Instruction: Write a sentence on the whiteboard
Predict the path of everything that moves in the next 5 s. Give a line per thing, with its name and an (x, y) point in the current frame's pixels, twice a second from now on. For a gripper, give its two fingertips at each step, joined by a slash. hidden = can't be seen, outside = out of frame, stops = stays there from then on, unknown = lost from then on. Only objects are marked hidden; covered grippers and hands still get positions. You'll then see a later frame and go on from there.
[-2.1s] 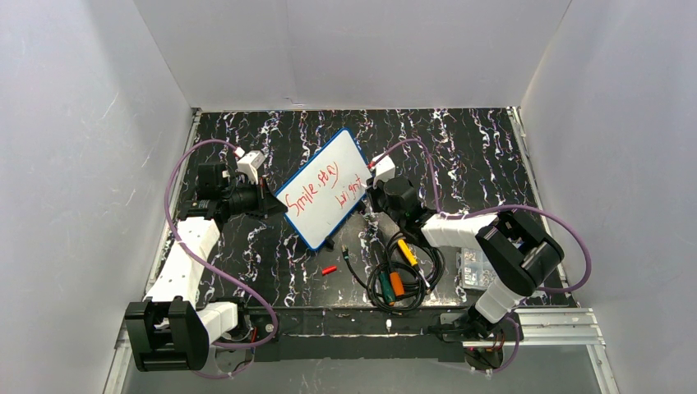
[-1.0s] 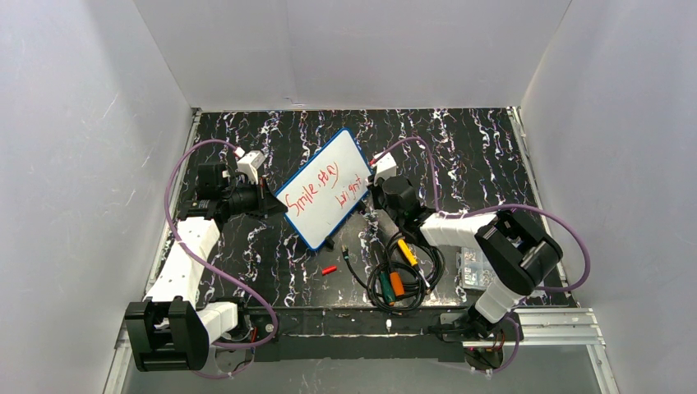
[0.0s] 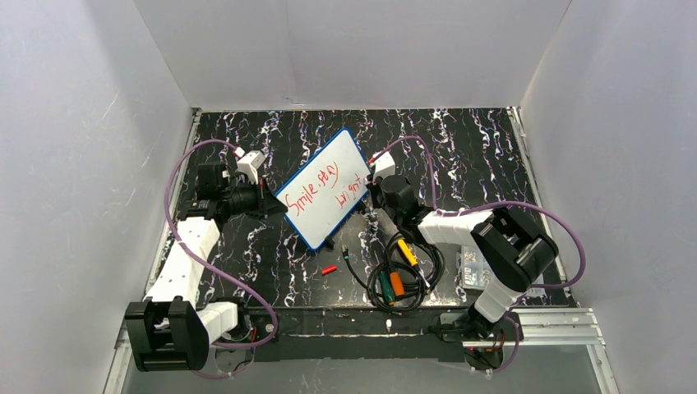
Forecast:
white marker with red ink: (376, 188) (399, 183) (400, 199) (382, 228) (372, 249) (375, 250) (377, 245) (379, 235) (379, 231) (389, 230) (394, 231)
robot's left gripper: (285, 208)/(287, 208) (277, 210)/(290, 212) (250, 202)/(277, 207) (302, 207)/(317, 227) (344, 256)/(347, 275) (364, 270)/(364, 272) (363, 266)/(363, 268) (365, 257)/(366, 259) (364, 251)/(367, 260) (333, 269)/(344, 279) (325, 270)/(333, 276)
robot's right gripper: (370, 184)/(372, 183) (393, 175)/(395, 175) (396, 195)/(398, 194) (369, 236)/(370, 235) (367, 257)/(367, 256) (367, 259)/(368, 258) (370, 247)/(377, 232) (373, 233)/(376, 231) (375, 224)/(375, 224) (390, 222)/(390, 222) (396, 222)/(396, 222)

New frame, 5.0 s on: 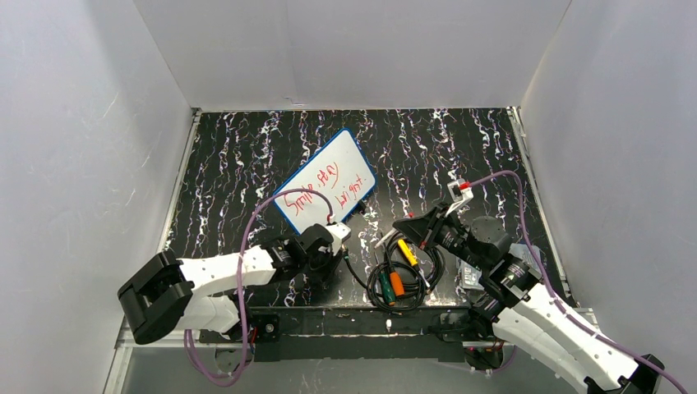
robot's left gripper: (325, 269)/(333, 275) (325, 258)/(337, 268) (326, 254)/(339, 265) (322, 253)/(338, 264) (319, 251)/(337, 263) (319, 255)/(338, 266) (324, 261)/(342, 273) (323, 264)/(339, 277) (327, 261)/(340, 274) (330, 260)/(342, 272) (331, 266)/(341, 276)

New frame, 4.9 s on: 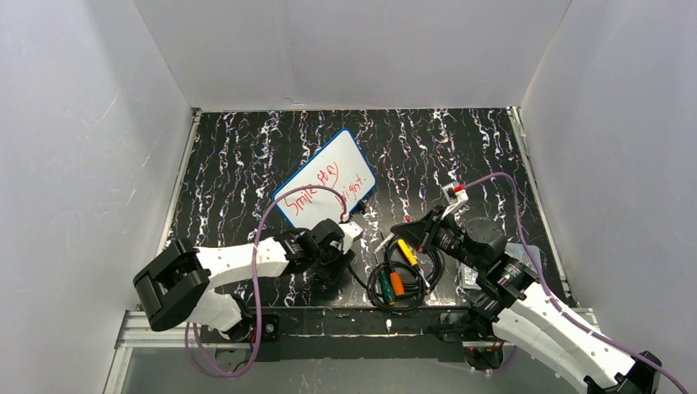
white marker with red ink: (393, 234) (393, 236) (388, 236) (381, 239) (379, 242) (378, 243) (378, 243) (376, 244) (376, 244) (377, 238) (377, 235)
red marker cap: hidden (340, 264) (346, 264) (353, 265) (355, 265) (355, 266) (355, 267) (355, 267) (357, 264) (362, 255) (363, 251)
robot's left gripper: (331, 266)/(341, 275) (332, 267)/(336, 271) (335, 269)/(337, 271) (349, 271)/(350, 272) (351, 270)/(352, 272) (350, 271)/(351, 273) (350, 271)/(351, 273) (350, 271)/(351, 272) (354, 266)/(355, 268) (358, 258)/(360, 259) (359, 254)/(360, 255)
robot's right gripper: (393, 227)/(393, 227) (394, 227)/(394, 227) (393, 228)/(393, 228) (381, 232)/(381, 232) (379, 232)/(379, 232) (380, 232)/(380, 232) (380, 233)/(380, 233) (378, 235)/(378, 235) (377, 235)/(377, 235) (378, 230)/(378, 230) (378, 227)/(378, 227)

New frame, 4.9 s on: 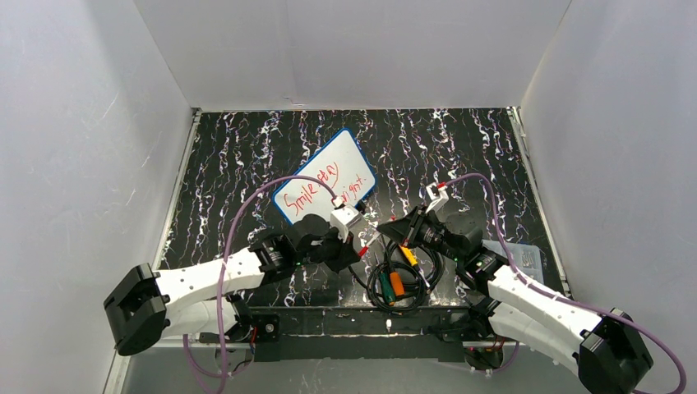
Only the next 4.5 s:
white marker with red ink: (377, 235) (377, 233) (377, 234) (377, 233) (380, 231) (389, 218) (389, 208) (382, 212) stops
red marker cap: (363, 251) (362, 249) (361, 249) (361, 248) (364, 245) (374, 232) (378, 222) stops
robot's left gripper: (359, 254)/(360, 256) (358, 250)/(360, 252) (357, 250)/(359, 252) (358, 250)/(360, 251) (358, 248)/(360, 249) (351, 216)/(364, 229) (306, 182)/(336, 195) (233, 176)/(269, 171) (196, 184)/(235, 172) (203, 184)/(241, 174)
robot's right gripper: (378, 227)/(378, 227) (378, 225)/(378, 225) (377, 226)/(377, 226) (377, 226)/(377, 226) (377, 225)/(377, 225) (398, 208)/(398, 208) (393, 193)/(393, 193) (384, 198)/(390, 200) (397, 185)/(420, 189) (438, 169)/(469, 168)

